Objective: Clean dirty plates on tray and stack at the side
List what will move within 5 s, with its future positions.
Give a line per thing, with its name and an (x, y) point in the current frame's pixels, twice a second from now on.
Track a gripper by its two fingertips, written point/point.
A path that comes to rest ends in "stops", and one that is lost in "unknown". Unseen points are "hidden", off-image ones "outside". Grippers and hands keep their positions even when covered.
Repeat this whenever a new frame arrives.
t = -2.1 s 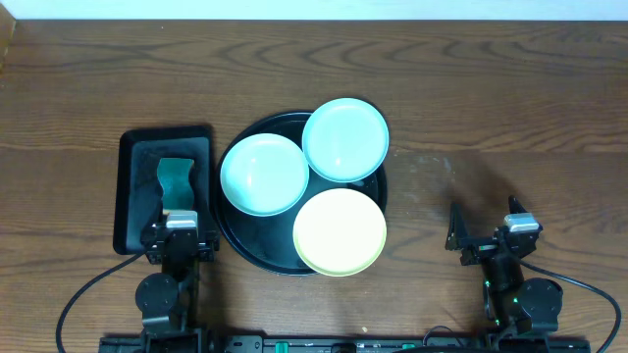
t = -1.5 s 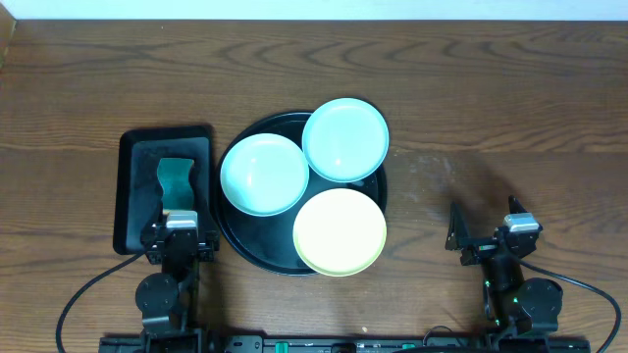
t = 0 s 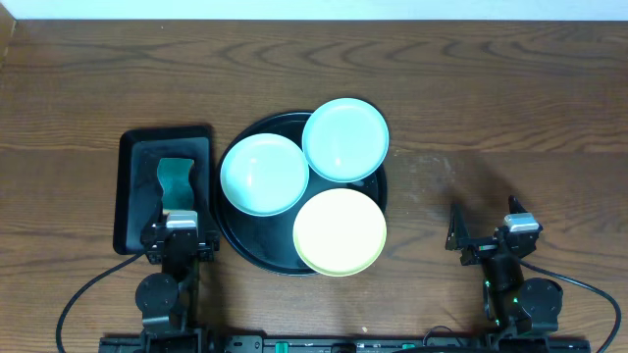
robot's left gripper: (163, 203)/(204, 202) (163, 203)/(204, 202) (165, 204)/(205, 203) (159, 191)/(201, 191) (157, 177)/(200, 177) (181, 169)/(219, 168) (188, 168)/(224, 165) (143, 165)/(181, 150) (137, 166)/(174, 152) (148, 173)/(182, 161) (169, 188)/(195, 183)
robot's right gripper: (455, 202)/(508, 197) (455, 202)/(508, 197) (455, 198)/(511, 190) (454, 198)/(511, 187) (447, 172)/(502, 157) (406, 141)/(452, 129) (330, 136)/(355, 129) (302, 157)/(320, 155) (304, 170)/(311, 170) (307, 175)/(307, 175) (307, 175)/(307, 175)

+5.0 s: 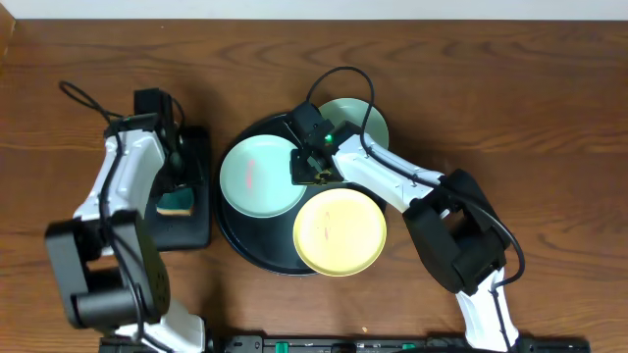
green and yellow sponge: (176, 184) (176, 184) (176, 184) (177, 187) (177, 187) (179, 187) (178, 176) (204, 160) (250, 165) (267, 177) (257, 175)
robot's left gripper: (168, 188)/(194, 182) (170, 187)/(190, 185) (162, 177)/(189, 174) (163, 187)/(183, 183) (167, 189)/(189, 185) (177, 187)/(179, 186) (174, 185)/(177, 184) (212, 155)/(214, 155) (247, 173)/(250, 173) (275, 179)/(277, 179) (246, 174)/(248, 173)

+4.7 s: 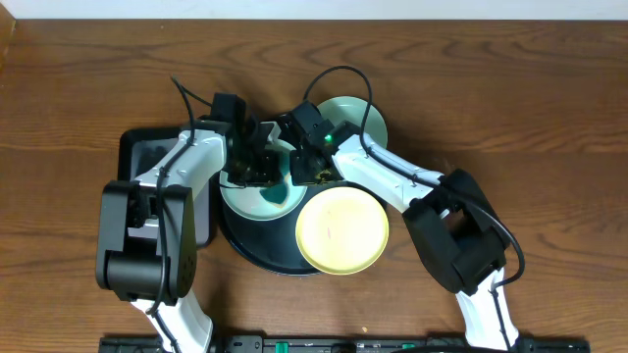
mint green plate: (264, 178) (264, 178) (264, 179) (262, 184) (265, 182) (272, 167) (278, 150) (285, 153) (316, 161) (433, 120) (435, 141)
green and yellow sponge: (278, 180) (243, 172) (264, 165) (231, 141) (191, 134) (182, 140) stops
robot's left gripper: (277, 179)/(279, 179) (237, 174)/(240, 174) (276, 170)/(278, 170) (217, 123)/(219, 123) (177, 139)/(180, 138) stops
robot's right gripper: (307, 175)/(307, 175) (307, 175)/(307, 175) (307, 175)/(307, 175) (306, 175)/(306, 175) (303, 168)/(303, 168) (305, 151)/(305, 151) (305, 143)/(305, 143) (310, 147)/(310, 147) (343, 137)/(343, 137) (486, 123)/(486, 123) (489, 168)/(489, 168)

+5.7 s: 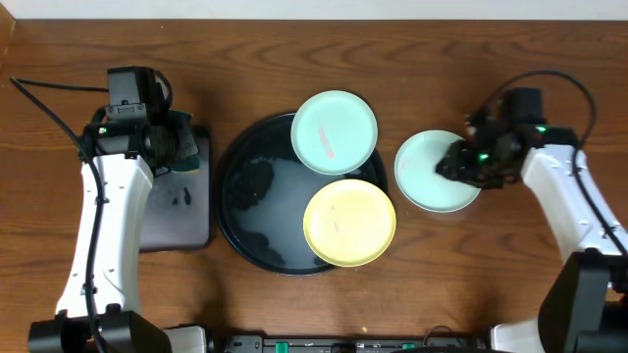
yellow plate: (349, 223) (349, 223) (348, 223) (346, 225) (311, 210) (285, 220) stops
green and yellow sponge: (182, 141) (182, 142) (182, 142) (182, 142) (185, 142) (201, 150) (246, 186) (273, 209) (289, 209) stops
robot's left gripper: (175, 144)/(178, 143) (175, 144)/(178, 143) (175, 144)/(178, 143) (175, 144)/(178, 143) (178, 144)/(181, 143) (195, 151)/(197, 150) (249, 189)/(252, 188) (267, 210)/(270, 209) (292, 209)/(294, 209) (265, 209)/(267, 208) (290, 211)/(292, 211)
robot's right gripper: (437, 170)/(454, 174) (384, 199)/(402, 197) (384, 207)/(393, 206) (386, 212)/(387, 212) (351, 198)/(351, 198) (327, 212)/(327, 212) stops

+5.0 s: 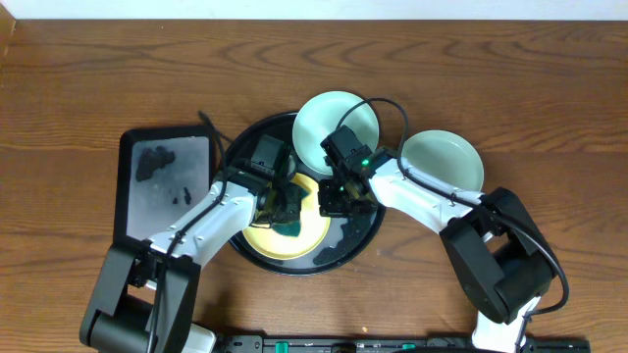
yellow plate: (286, 216) (284, 216) (283, 215) (282, 214) (284, 213) (300, 199) (318, 181) (338, 159) (354, 147) (361, 159) (399, 148)
green and yellow sponge: (289, 210) (286, 209) (289, 205) (271, 192) (257, 180) (249, 175) stops
robot's left gripper: (286, 212)/(289, 212) (288, 208)/(290, 208) (298, 206)/(301, 207) (253, 197)/(256, 197) (240, 179)/(242, 179) (234, 172)/(236, 172) stops
robot's right gripper: (327, 211)/(327, 211) (326, 211)/(326, 211) (327, 211)/(327, 211) (325, 210)/(325, 210) (326, 211)/(326, 211) (339, 193)/(339, 193) (366, 164)/(366, 164) (380, 151)/(380, 151) (385, 151)/(385, 151) (395, 152)/(395, 152) (438, 144)/(438, 144)

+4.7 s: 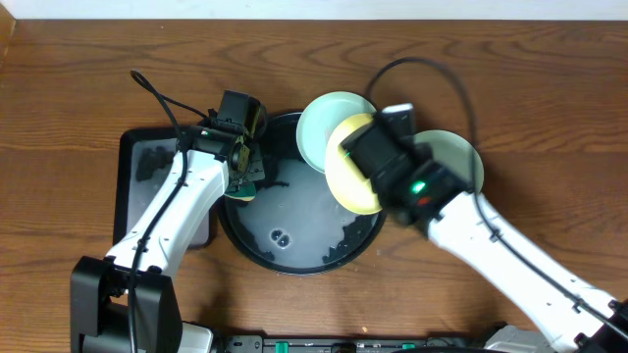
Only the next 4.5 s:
mint green plate: (339, 133) (339, 133) (339, 133) (339, 133) (339, 133) (339, 134) (339, 134) (329, 148) (319, 161) (311, 172)
yellow plate: (363, 164) (417, 140) (449, 154) (442, 167) stops
green and yellow sponge: (245, 173) (245, 173) (246, 171) (247, 170) (248, 169) (248, 169) (248, 169) (263, 168) (278, 167) (292, 172)
robot's left gripper: (235, 172)/(238, 171) (235, 171)/(238, 170) (236, 170)/(238, 170) (236, 168)/(239, 167) (239, 166)/(242, 166) (239, 166)/(242, 166) (239, 166)/(242, 166) (239, 167)/(242, 166) (251, 160)/(254, 160) (290, 172)/(292, 172)
robot's right gripper: (405, 151)/(405, 151) (469, 142)/(469, 142) (495, 163)/(495, 163) (461, 164)/(480, 170) (392, 99)/(417, 98) (370, 117)/(381, 115) (378, 120)/(378, 120) (362, 158)/(362, 158) (353, 164)/(353, 164) (349, 164)/(349, 164)

